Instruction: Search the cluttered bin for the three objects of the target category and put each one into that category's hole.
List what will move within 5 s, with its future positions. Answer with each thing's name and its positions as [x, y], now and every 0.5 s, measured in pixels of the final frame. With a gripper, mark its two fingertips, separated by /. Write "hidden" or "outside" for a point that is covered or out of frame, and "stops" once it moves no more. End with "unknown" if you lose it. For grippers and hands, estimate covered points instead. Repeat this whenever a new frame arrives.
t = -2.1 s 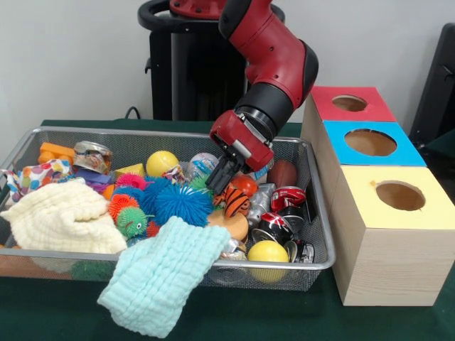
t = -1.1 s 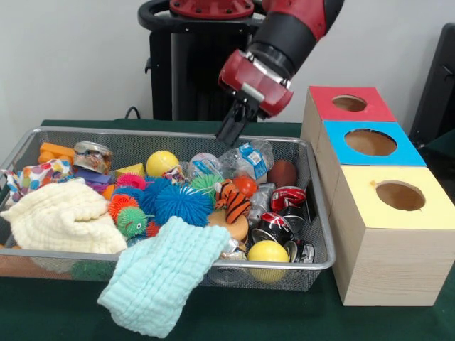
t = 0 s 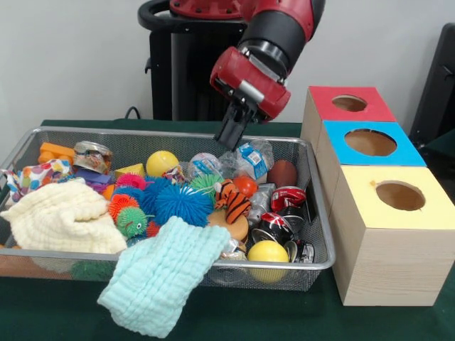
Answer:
gripper: [221, 143]/[221, 143] [221, 173]/[199, 157] [221, 174]/[200, 157] [234, 170]/[213, 152] [222, 173]/[201, 155] [205, 180]/[185, 162] [209, 193]/[190, 173] [233, 213]/[212, 193] [228, 225]/[207, 207] [234, 198]/[213, 181] [275, 158]/[254, 142]

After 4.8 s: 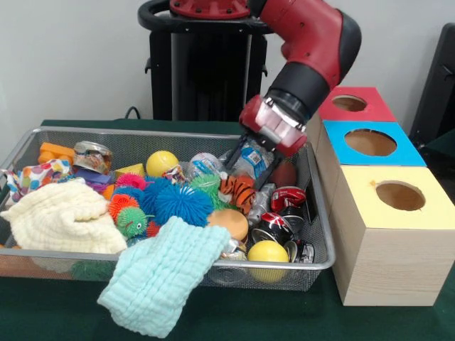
orange striped plush tiger: [237, 192] [233, 200] [233, 200] [233, 200] [233, 200] [228, 199] [225, 198] [226, 199] [229, 204] [235, 214] [234, 222]
gripper: [244, 187]/[223, 170] [274, 153]/[253, 137] [243, 165]/[221, 151] [237, 170]/[215, 156] [241, 171]/[220, 158] [226, 179]/[205, 165] [212, 188]/[191, 174] [213, 189]/[192, 174] [218, 190]/[198, 174] [231, 202]/[210, 185] [228, 211]/[207, 195]

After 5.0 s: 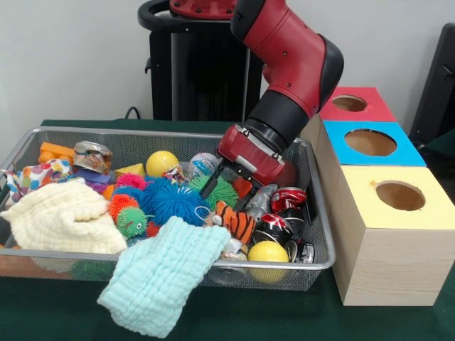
orange striped plush tiger: [234, 222] [231, 222] [233, 222] [239, 225] [250, 230] stops
gripper: [226, 211]/[205, 195] [218, 213]/[197, 197] [224, 215]/[203, 199] [233, 208]/[211, 192] [250, 205]/[225, 188] [257, 212]/[231, 195] [252, 220]/[225, 202] [246, 231]/[221, 214] [286, 231]/[261, 216] [302, 212]/[276, 196] [276, 210]/[248, 193]

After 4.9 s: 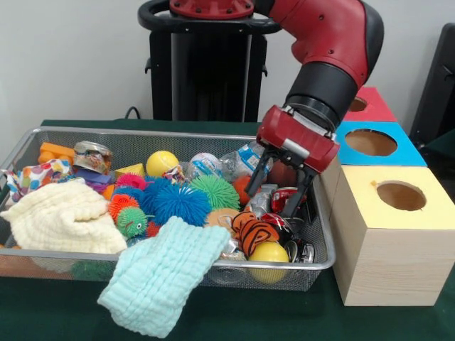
gripper: [279, 209]/[252, 192] [269, 213]/[241, 197] [272, 217]/[245, 201] [276, 221]/[249, 204] [277, 228]/[250, 213] [261, 236]/[234, 223] [249, 239]/[223, 228] [260, 237]/[234, 226] [264, 235]/[238, 223] [257, 231]/[243, 225] [250, 228]/[250, 228]

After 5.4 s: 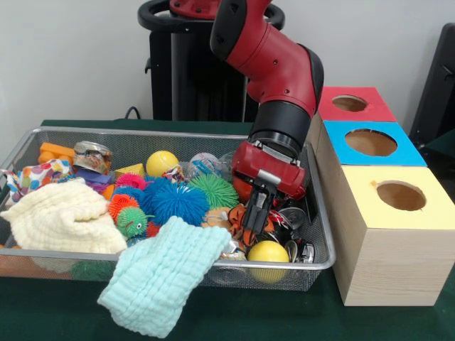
orange striped plush tiger: [249, 224] [253, 229] [254, 230] [254, 230] [254, 230] [254, 230] [254, 230] [253, 231] [249, 231] [246, 232] [243, 232]
gripper: [250, 227]/[250, 227] [250, 194]/[250, 194] [230, 147]/[230, 147] [263, 165]/[263, 165] [259, 189]/[259, 189] [263, 206]/[237, 194] [261, 211]/[236, 200] [258, 220]/[233, 209] [259, 227]/[234, 215] [256, 230]/[231, 219] [253, 231]/[228, 220]

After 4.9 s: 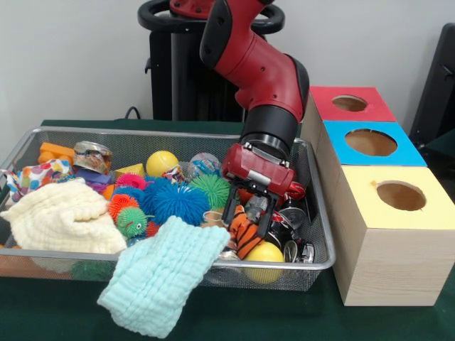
gripper: [254, 231]/[229, 220] [250, 231]/[229, 221] [240, 227]/[240, 227] [239, 227]/[239, 227] [239, 200]/[239, 200] [237, 173]/[237, 173] [241, 184]/[241, 184] [248, 203]/[230, 196] [249, 209]/[222, 199] [240, 214]/[214, 204] [239, 215]/[214, 206]

